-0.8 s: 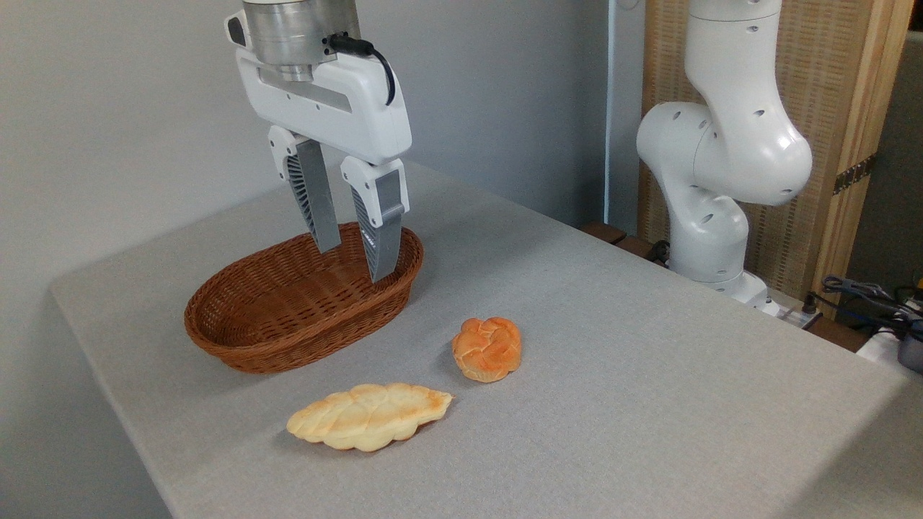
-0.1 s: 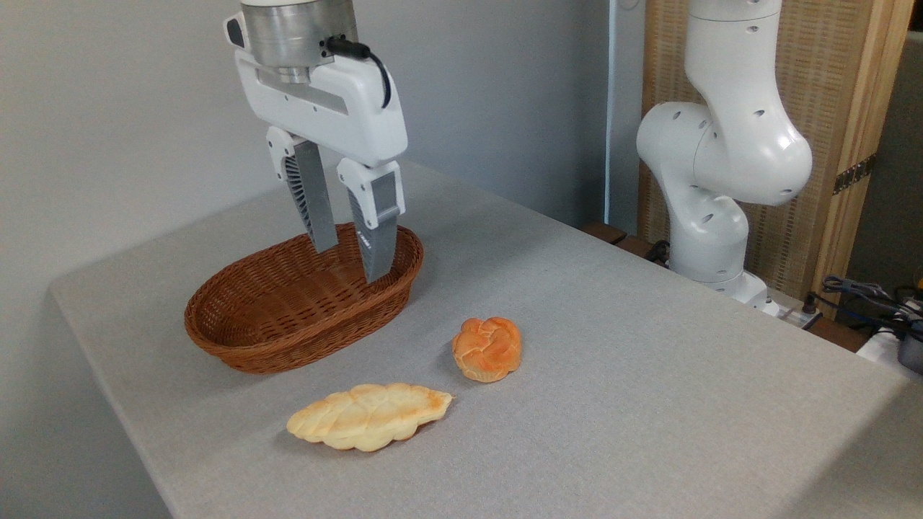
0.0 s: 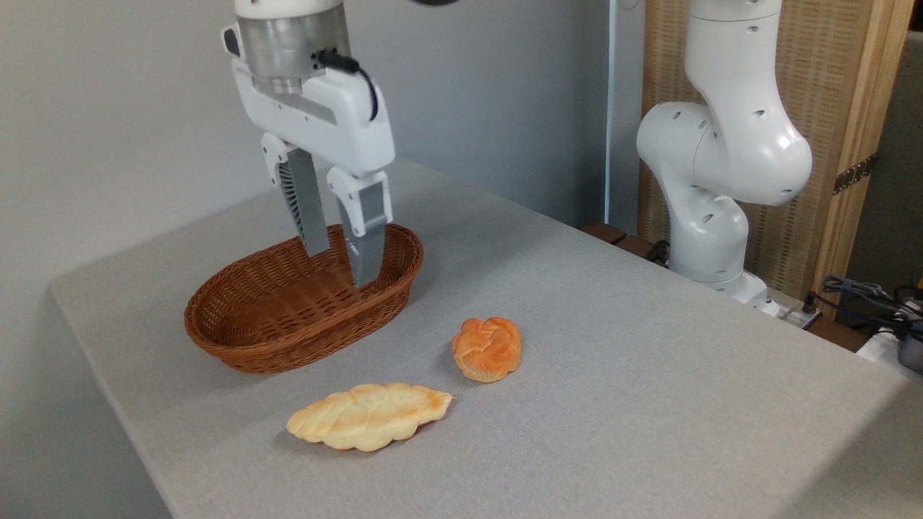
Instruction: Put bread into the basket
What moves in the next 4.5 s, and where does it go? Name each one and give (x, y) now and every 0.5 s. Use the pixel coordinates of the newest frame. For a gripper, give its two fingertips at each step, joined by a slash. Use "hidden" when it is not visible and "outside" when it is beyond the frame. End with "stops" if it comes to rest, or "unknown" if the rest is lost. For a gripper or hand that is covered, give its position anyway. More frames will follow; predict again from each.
long pale braided bread: (369, 415) (369, 415) (369, 415) (369, 413) (368, 412) (357, 394) (325, 328) (297, 264) (305, 285) (313, 307)
robot gripper: (317, 252)/(366, 283) (312, 258)/(353, 290) (336, 321)/(350, 362) (346, 359)/(359, 398) (356, 397)/(368, 435) (351, 390)/(362, 426) (320, 323)/(336, 351) (283, 254)/(308, 277) (270, 252)/(300, 280) (258, 249)/(292, 283)

